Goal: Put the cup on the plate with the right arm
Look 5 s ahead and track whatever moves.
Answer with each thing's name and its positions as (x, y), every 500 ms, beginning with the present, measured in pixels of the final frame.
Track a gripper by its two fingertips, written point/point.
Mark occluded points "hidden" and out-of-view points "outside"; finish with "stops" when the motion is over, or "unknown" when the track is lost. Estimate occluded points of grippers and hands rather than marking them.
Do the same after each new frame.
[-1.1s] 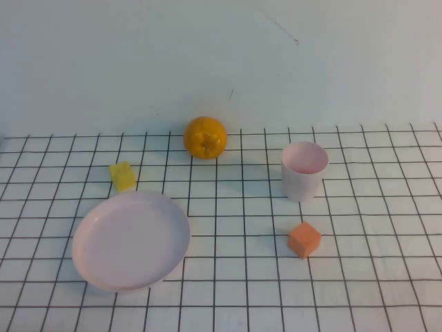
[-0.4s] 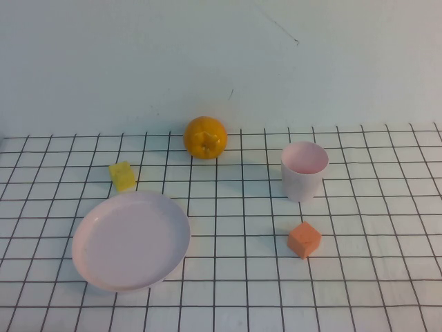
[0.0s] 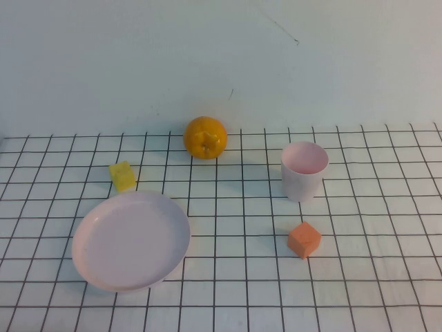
pink cup: (304, 171) (304, 171) (304, 171) (304, 171) (304, 171) (304, 171) (304, 170) (274, 179) (225, 194) (176, 209) (149, 217)
robot's right gripper: outside outside outside outside outside (338, 140)/(344, 135) (314, 148)/(329, 134) (301, 155)/(302, 155) (186, 171)/(187, 170) (161, 196)/(162, 195) (159, 205)/(160, 201)

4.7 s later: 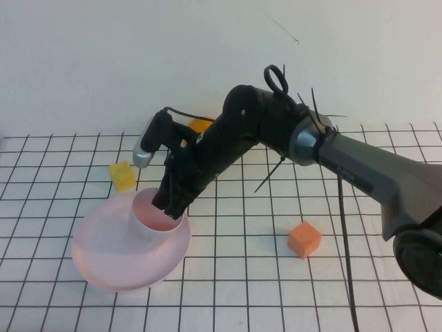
pink cup: (156, 215) (145, 218) (136, 220) stops
robot's right gripper: (160, 201)/(160, 200) (149, 210)/(157, 195) (140, 173)/(148, 156) (283, 15)/(283, 15) outside outside outside outside outside outside outside

